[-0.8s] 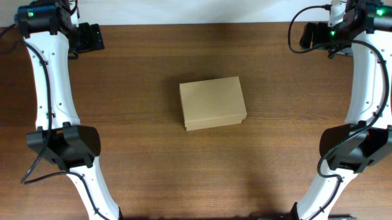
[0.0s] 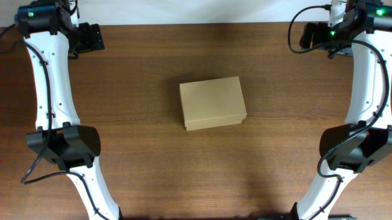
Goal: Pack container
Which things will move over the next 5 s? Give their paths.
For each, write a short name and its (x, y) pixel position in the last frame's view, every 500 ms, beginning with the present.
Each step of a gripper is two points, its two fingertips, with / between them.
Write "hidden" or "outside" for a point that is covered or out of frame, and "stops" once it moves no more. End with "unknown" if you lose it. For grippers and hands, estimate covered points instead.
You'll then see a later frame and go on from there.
robot's left gripper: (66, 53)/(99, 46) (66, 53)/(99, 46) (66, 53)/(99, 46) (66, 53)/(99, 46) (66, 53)/(99, 46) (66, 53)/(99, 46) (66, 53)/(99, 46) (66, 53)/(99, 46) (66, 53)/(99, 46) (66, 50)/(100, 43) (72, 55)/(113, 51)
robot's right gripper: (301, 43)/(332, 47) (304, 25)/(336, 29) (313, 30)/(350, 32) (299, 74)/(337, 73) (283, 123)/(318, 119) (279, 133)/(313, 129) (275, 134)/(307, 130) stops

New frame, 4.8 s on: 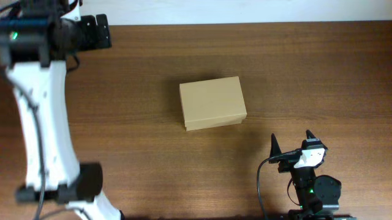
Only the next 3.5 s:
robot's left gripper: (65, 41)/(106, 35) (94, 87)/(133, 87) (103, 121)/(139, 122) (111, 145)/(144, 146) (102, 149)/(134, 146) stops

